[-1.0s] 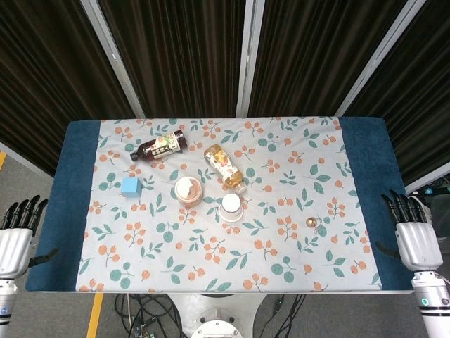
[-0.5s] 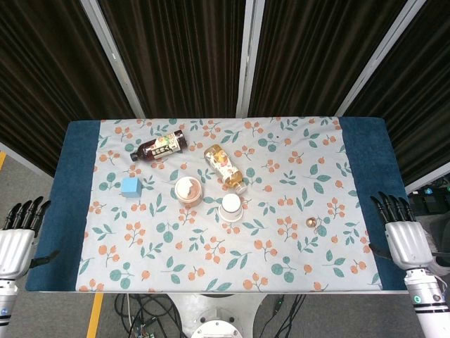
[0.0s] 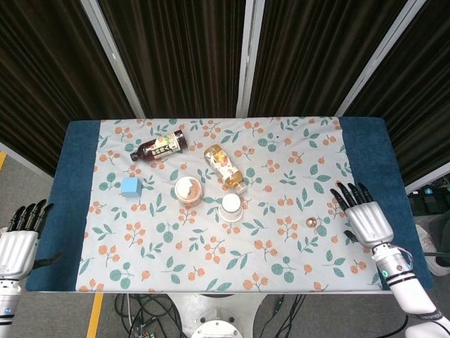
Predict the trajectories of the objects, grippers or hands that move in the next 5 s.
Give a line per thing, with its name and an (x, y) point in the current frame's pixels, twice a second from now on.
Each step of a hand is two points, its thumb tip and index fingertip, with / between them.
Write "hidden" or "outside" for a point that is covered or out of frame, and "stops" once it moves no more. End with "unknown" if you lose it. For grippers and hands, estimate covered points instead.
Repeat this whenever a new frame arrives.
small brass bell: (311, 223) (311, 223) (311, 223) (311, 223) (311, 223) (311, 223) (310, 222) (310, 222) (310, 218) (312, 210) (317, 206)
right robot hand: (345, 232)/(330, 189) (323, 227)/(306, 190) (318, 228)/(305, 200) (314, 227)/(304, 206) (313, 225)/(305, 208) (312, 223)/(306, 210) (312, 222)/(307, 212) (311, 221)/(307, 213) (311, 218)/(308, 210) (315, 211)/(311, 205) (321, 208)/(317, 201)

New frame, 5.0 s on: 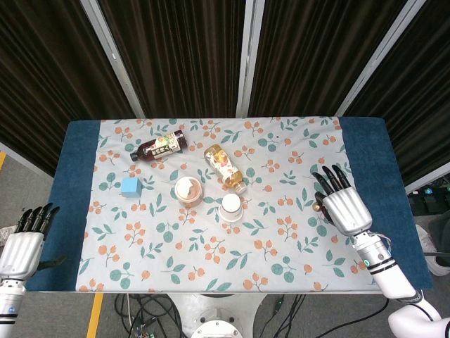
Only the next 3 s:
small brass bell: (317, 206) (319, 214) (326, 212) (312, 217) (304, 220) stops
right robot hand: (321, 208)/(317, 201) (324, 213)/(321, 206) (329, 210)/(326, 204) (315, 217)/(311, 211) (305, 218)/(301, 212) (307, 220)/(303, 214) (318, 223)/(299, 187)

